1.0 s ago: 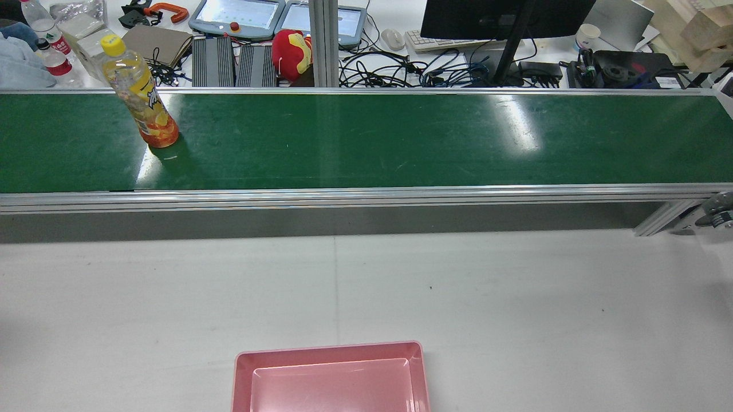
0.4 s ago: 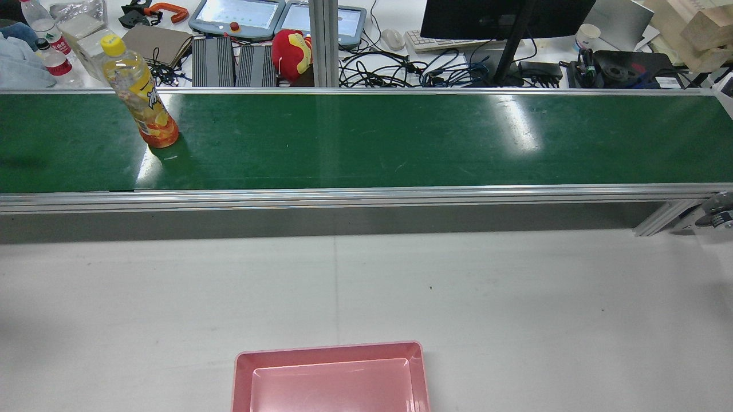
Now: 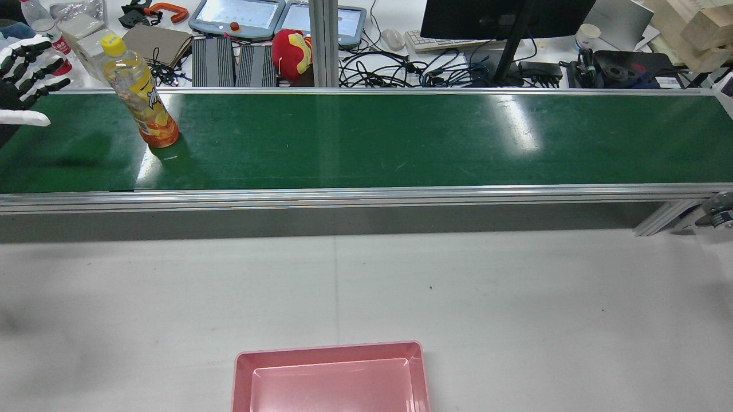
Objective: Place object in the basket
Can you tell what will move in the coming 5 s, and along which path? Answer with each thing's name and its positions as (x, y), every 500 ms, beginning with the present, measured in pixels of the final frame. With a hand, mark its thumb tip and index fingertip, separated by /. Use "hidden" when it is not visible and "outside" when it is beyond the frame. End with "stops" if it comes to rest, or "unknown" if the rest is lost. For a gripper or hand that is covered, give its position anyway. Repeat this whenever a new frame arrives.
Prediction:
yellow-capped tea bottle: (142, 94) (142, 94) (142, 94) (144, 93) (137, 97) (131, 100) (170, 101) (259, 180) (315, 279) (330, 355) (324, 375)
black and white robot hand: (48, 121)/(50, 42) (93, 118)/(93, 44) (131, 115)/(126, 46) (155, 108)/(153, 42) (157, 98)/(158, 71) (158, 90)/(155, 78) (199, 92)/(195, 76) (292, 179)/(295, 156) (350, 286)/(361, 248) (372, 371)/(379, 307) (369, 390)/(387, 310)

